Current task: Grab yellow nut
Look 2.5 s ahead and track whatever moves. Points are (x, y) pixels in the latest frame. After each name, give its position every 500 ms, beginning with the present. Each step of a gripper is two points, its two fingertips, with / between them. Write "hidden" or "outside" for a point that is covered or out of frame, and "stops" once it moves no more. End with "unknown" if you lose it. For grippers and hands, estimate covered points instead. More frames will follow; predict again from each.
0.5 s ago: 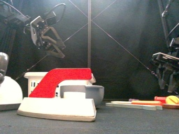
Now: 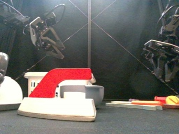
right gripper: (159, 79)/(167, 82) (162, 85)/(171, 87) (166, 91)/(175, 93) (169, 97)/(178, 98) (169, 100)/(178, 101) (170, 103)/(178, 103)

